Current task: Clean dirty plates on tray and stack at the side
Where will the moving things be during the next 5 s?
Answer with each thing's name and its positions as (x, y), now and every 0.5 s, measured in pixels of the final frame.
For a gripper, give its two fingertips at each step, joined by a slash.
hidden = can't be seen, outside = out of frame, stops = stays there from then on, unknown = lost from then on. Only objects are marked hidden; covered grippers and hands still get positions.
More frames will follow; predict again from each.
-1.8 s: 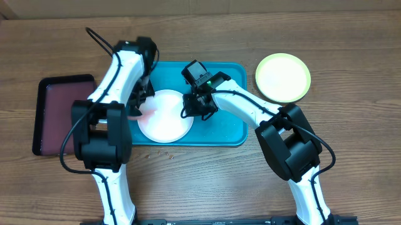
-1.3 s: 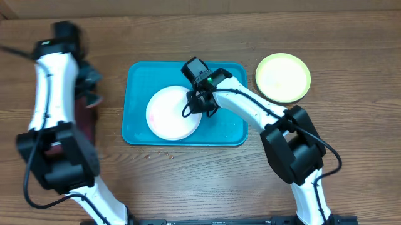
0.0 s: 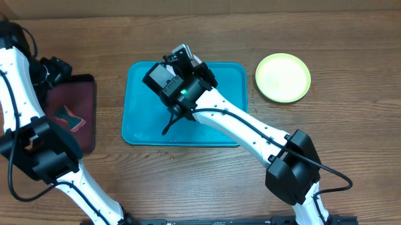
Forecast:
white plate: (186, 74) (190, 69) (191, 67) (234, 65) (294, 58) (282, 77) (288, 79) stops
robot's right gripper: (208, 70)/(208, 70) (201, 57)/(201, 57) (198, 57)/(198, 57) (269, 56)/(269, 56) (317, 70)/(317, 70) (305, 83)/(305, 84) (301, 70)/(318, 80) (313, 66)/(340, 80) (302, 119)/(332, 130) (304, 128)/(336, 140) (277, 128)/(307, 127)

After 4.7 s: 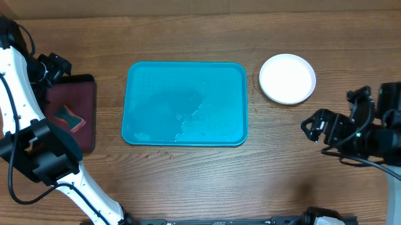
robot's left gripper: (51, 102)/(70, 76) (51, 102)/(70, 75) (51, 102)/(70, 75) (51, 102)/(70, 75) (51, 102)/(70, 75) (51, 102)/(70, 75) (51, 102)/(70, 75) (52, 101)/(70, 75) (42, 102)/(66, 75) (90, 81)/(125, 71) (98, 132)/(134, 130)
robot's right gripper: (301, 126)/(333, 137) (273, 139)/(303, 131) (279, 138)/(309, 128) (283, 129)/(314, 121) (289, 128)/(320, 124) stops

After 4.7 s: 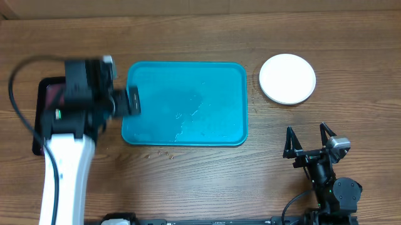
robot's left gripper: (100, 106)/(135, 102) (96, 131)/(133, 130) (100, 132)/(136, 130) (96, 132)/(131, 128) (98, 135)/(132, 131) stops

